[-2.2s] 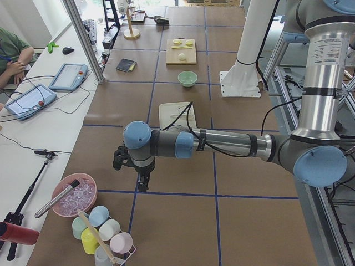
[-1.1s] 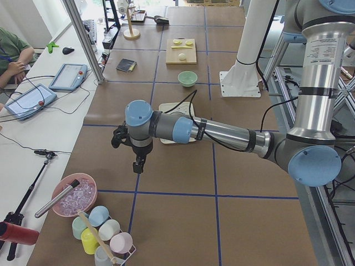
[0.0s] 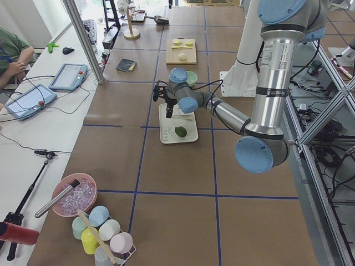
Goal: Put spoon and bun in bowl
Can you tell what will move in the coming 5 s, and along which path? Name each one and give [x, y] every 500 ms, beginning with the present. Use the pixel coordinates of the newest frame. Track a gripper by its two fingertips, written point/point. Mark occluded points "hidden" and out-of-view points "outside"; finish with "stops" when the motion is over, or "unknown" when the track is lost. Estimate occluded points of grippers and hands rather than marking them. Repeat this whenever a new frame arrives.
white spoon: [183, 116] [183, 116] [183, 116] [183, 116] [182, 115] [181, 113] [176, 99] [170, 82] [172, 78] [174, 75] [175, 76]
robot's left gripper: [167, 118]/[169, 105] [174, 117]/[175, 106] [176, 120]/[177, 110] [177, 120]/[178, 113] [178, 119]/[178, 115] [177, 116]/[177, 114] [169, 104]/[169, 102] [168, 83]/[167, 81] [169, 76]/[169, 74] [171, 76]/[171, 74] [173, 77]/[172, 75]
robot's right gripper: [171, 9]/[173, 6] [173, 14]/[174, 11] [172, 18]/[173, 14] [171, 22]/[173, 18] [171, 24]/[172, 20] [171, 25]/[172, 21] [171, 32]/[173, 27] [175, 44]/[177, 40] [181, 54]/[182, 49] [181, 59]/[182, 53] [181, 60]/[181, 56]

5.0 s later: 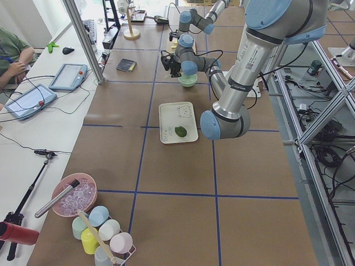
white spoon: [175, 76] [177, 75] [180, 74] [183, 79] hidden hidden hidden hidden [184, 81] stops
robot's left gripper: [172, 77]/[172, 75] [177, 76]/[176, 74] [178, 75]/[177, 73] [181, 74]/[177, 64] [171, 78]/[169, 67] [157, 92]/[158, 81] [149, 102]/[153, 92] [139, 116]/[146, 106] [125, 151]/[136, 139] [126, 178]/[137, 162] [144, 191]/[151, 172]
robot's right gripper: [181, 60]/[181, 56] [181, 58]/[181, 57] [179, 56]/[179, 56] [175, 54]/[175, 54] [174, 58]/[175, 57] [181, 70]/[181, 70] [182, 75]/[183, 73] [182, 73]/[184, 69] [178, 60]/[180, 55] [170, 37]/[171, 32] [169, 19]/[168, 14]

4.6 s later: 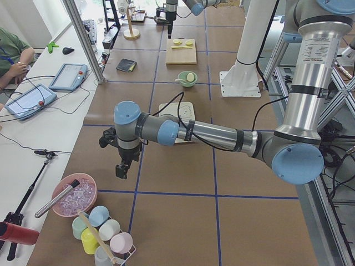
robot's left gripper: [128, 180]/[139, 164] [145, 191]/[152, 172] [149, 190]/[154, 171] [148, 190]/[154, 170] [151, 192]/[156, 173] stops
robot's right gripper: [169, 35]/[170, 30] [169, 18]/[168, 13] [172, 8]/[171, 4] [175, 5]/[174, 1] [177, 6]/[177, 2] [176, 6]/[176, 2] stops

